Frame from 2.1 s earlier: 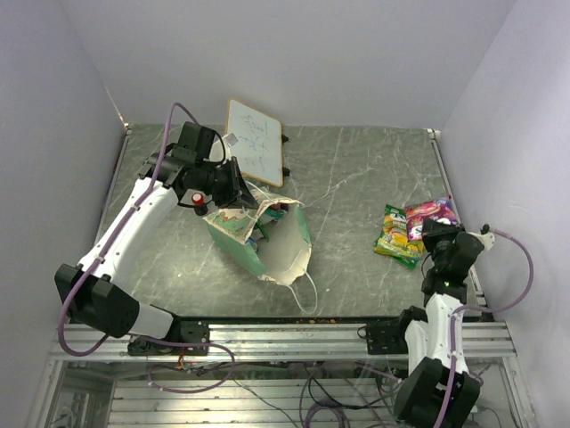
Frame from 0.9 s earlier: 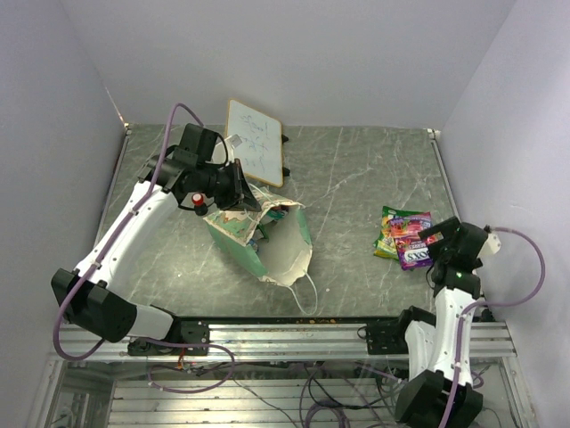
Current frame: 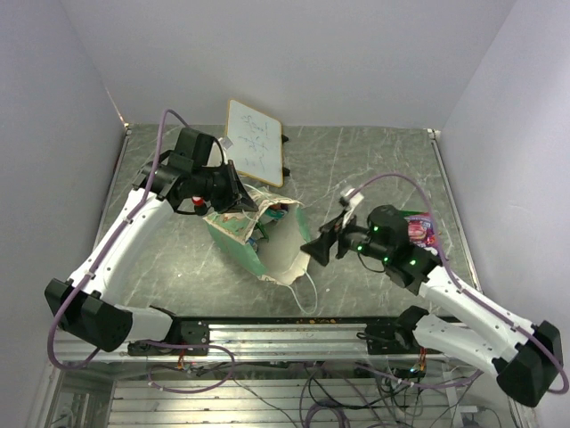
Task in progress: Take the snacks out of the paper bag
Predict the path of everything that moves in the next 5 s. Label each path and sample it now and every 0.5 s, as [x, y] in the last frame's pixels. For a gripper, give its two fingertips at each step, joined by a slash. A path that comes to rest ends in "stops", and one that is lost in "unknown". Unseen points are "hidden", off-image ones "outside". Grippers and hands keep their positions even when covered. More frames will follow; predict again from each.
green snack packet with white label: [260, 229] [258, 227] [257, 225] hidden hidden [253, 224] [266, 225] [285, 218] [329, 206] [388, 178] [413, 213]
teal Fox's packet: [270, 216] [268, 215] [267, 214] [267, 214] hidden hidden hidden [265, 235] stops
small blue snack packet: [251, 242] [250, 241] [249, 239] hidden [249, 236] [255, 243] [273, 256] [276, 257] stops
robot's right gripper: [302, 246]/[318, 229] [269, 257]/[275, 243] [260, 237]/[266, 228] [249, 226]/[257, 216] [251, 214]/[252, 213] [254, 226]/[255, 225] [273, 237]/[274, 236] [298, 210]/[299, 209] [355, 170]/[356, 170] [400, 164]/[401, 164] [424, 213]/[425, 214]

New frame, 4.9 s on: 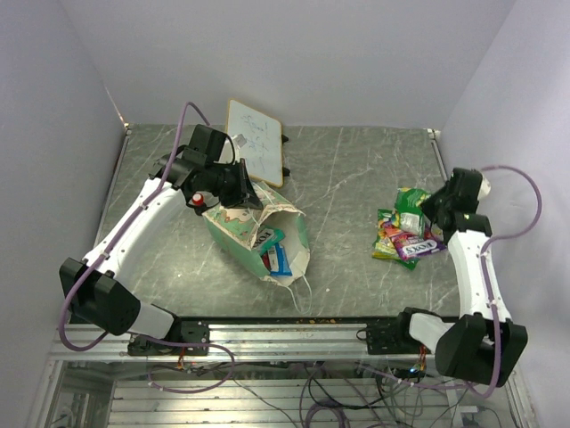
purple Fox's berries packet: [412, 239] [401, 243] stops
green snack packet with white label: [414, 211] [407, 227] [404, 226] [405, 226] [406, 225] [406, 225] [406, 225] [406, 225] [406, 225] hidden [406, 225]
teal Fox's packet: [265, 237] [265, 237] [265, 237] [265, 237] [265, 237] hidden hidden hidden [261, 251] [290, 223] [323, 169]
purple and pink candy packet: [259, 251] [259, 251] [259, 251] [259, 251] [259, 251] hidden hidden hidden [244, 238] stops
small blue snack packet: [278, 259] [278, 259] [278, 259] [279, 259] [279, 259] hidden [275, 263] [268, 261] [263, 260] [256, 244] [256, 243]
robot's left gripper: [263, 206]/[263, 206] [265, 204]/[265, 204] [263, 204]/[263, 204] [257, 212]/[257, 212] [253, 216]/[253, 216] [248, 221]/[248, 221] [246, 223]/[246, 223] [243, 223]/[243, 223] [248, 208]/[248, 208] [247, 211]/[247, 211] [244, 218]/[244, 218]
robot's right gripper: [423, 205]/[424, 206] [420, 243]/[420, 244] [425, 223]/[433, 232] [346, 199]/[361, 197] [278, 275]/[279, 250] [269, 264]/[267, 242] [252, 253]/[251, 233] [252, 239]/[252, 238] [270, 247]/[270, 246] [310, 218]/[311, 217] [337, 155]/[338, 154]

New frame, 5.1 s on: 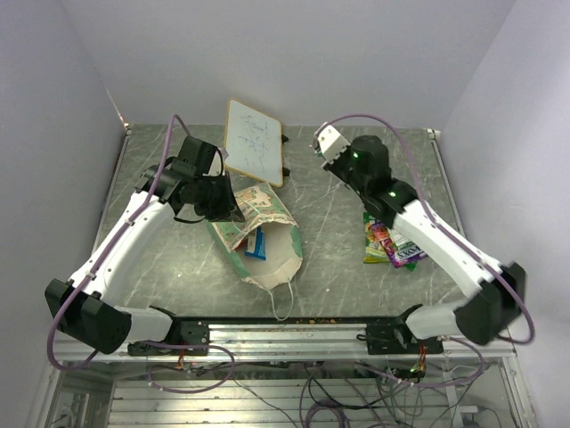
green patterned paper bag: [256, 235] [256, 235] [256, 235] [256, 235] [256, 235] [255, 234] [257, 236] [264, 243] [270, 250] [266, 244] [263, 242]
teal Fox's packet: [328, 160] hidden [335, 188] stops
small blue snack packet: [256, 243] [256, 243] [256, 243] [256, 243] [256, 242] [256, 239] [256, 243] [256, 249] hidden [272, 258] [272, 254]
robot's left gripper: [244, 218]/[244, 218] [245, 213]/[245, 213] [246, 212]/[246, 212] [246, 213]/[246, 213] [245, 216]/[245, 216] [250, 209]/[250, 209] [268, 224]/[268, 224] [301, 265]/[301, 265] [264, 217]/[264, 217] [278, 236]/[278, 236] [279, 227]/[279, 227]
robot's right gripper: [338, 155]/[339, 154] [341, 167]/[342, 166] [327, 195]/[335, 185] [296, 256]/[300, 240] [258, 277]/[260, 259] [252, 250]/[259, 231] [269, 251]/[277, 233] [301, 270]/[308, 248] [303, 288]/[306, 266] [285, 282]/[288, 262] [277, 261]/[278, 245]

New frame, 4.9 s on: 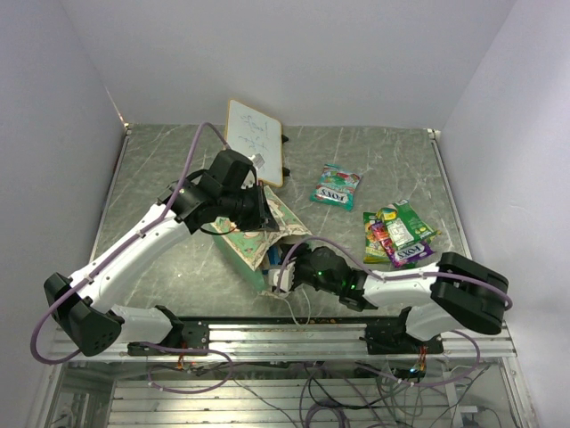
green patterned paper bag: [263, 242] [261, 241] [258, 237] [256, 232] stops
purple and pink candy packet: hidden hidden hidden hidden hidden hidden [252, 239] [258, 242] [271, 256] [308, 206] [337, 157]
robot's left gripper: [278, 228]/[278, 228] [277, 225]/[277, 225] [276, 226]/[276, 226] [274, 226]/[274, 226] [272, 225]/[272, 225] [270, 223]/[270, 223] [264, 217]/[264, 217] [261, 212]/[261, 212] stops
robot's right gripper: [278, 262]/[279, 246] [268, 250]/[270, 233] [258, 244]/[261, 225] [256, 235]/[258, 226] [255, 229]/[255, 228] [261, 233]/[261, 231] [263, 234]/[263, 233] [268, 231]/[268, 230] [291, 251]/[291, 249] [329, 180]/[330, 179] [344, 152]/[345, 151]

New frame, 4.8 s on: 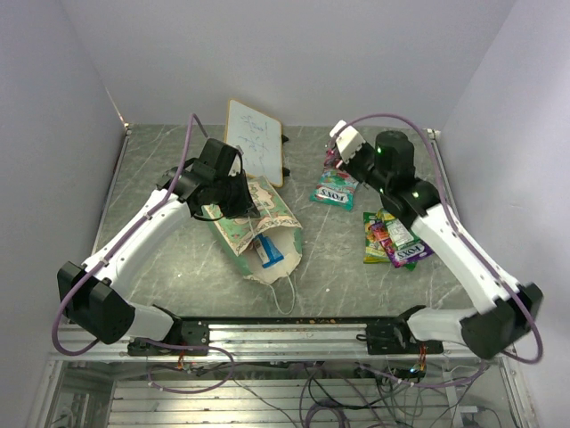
purple and pink candy packet: [336, 158] [339, 156] hidden hidden [339, 181] stops
robot's left gripper: [258, 214]/[258, 214] [259, 214]/[259, 214] [259, 212]/[259, 212] [260, 214]/[260, 214] [257, 216]/[257, 216] [252, 224]/[252, 224] [253, 224]/[253, 224] [262, 225]/[262, 225] [271, 225]/[271, 225] [271, 222]/[271, 222] [268, 228]/[268, 228]
robot's right gripper: [346, 154]/[347, 153] [342, 144]/[343, 144] [337, 161]/[338, 160] [330, 192]/[331, 191] [329, 191]/[330, 190] [322, 196]/[329, 186] [294, 267]/[298, 254] [268, 299]/[274, 280] [250, 271]/[266, 252] [255, 262]/[275, 244] [260, 256]/[280, 241]

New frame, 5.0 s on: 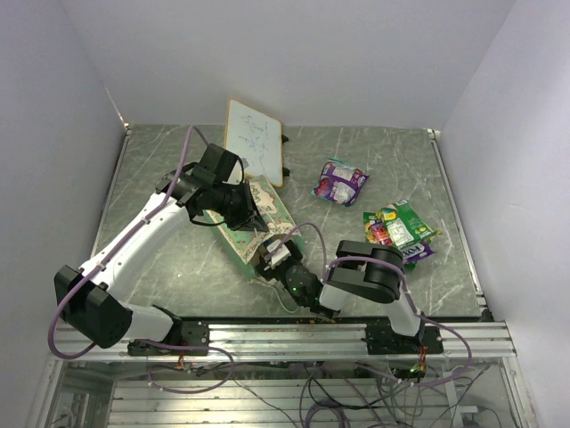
small blue snack packet: hidden hidden [272, 267] [290, 293] hidden hidden [407, 234] [409, 235] hidden hidden [417, 232]
robot's right gripper: [261, 255]/[278, 242] [265, 251]/[267, 249] [271, 273]/[272, 272] [306, 297]/[307, 296] [330, 219]/[332, 218] [389, 198]/[391, 199] [406, 224]/[407, 225] [393, 218]/[415, 233] [341, 232]/[363, 222] [283, 293]/[290, 260] [269, 270]/[276, 252]

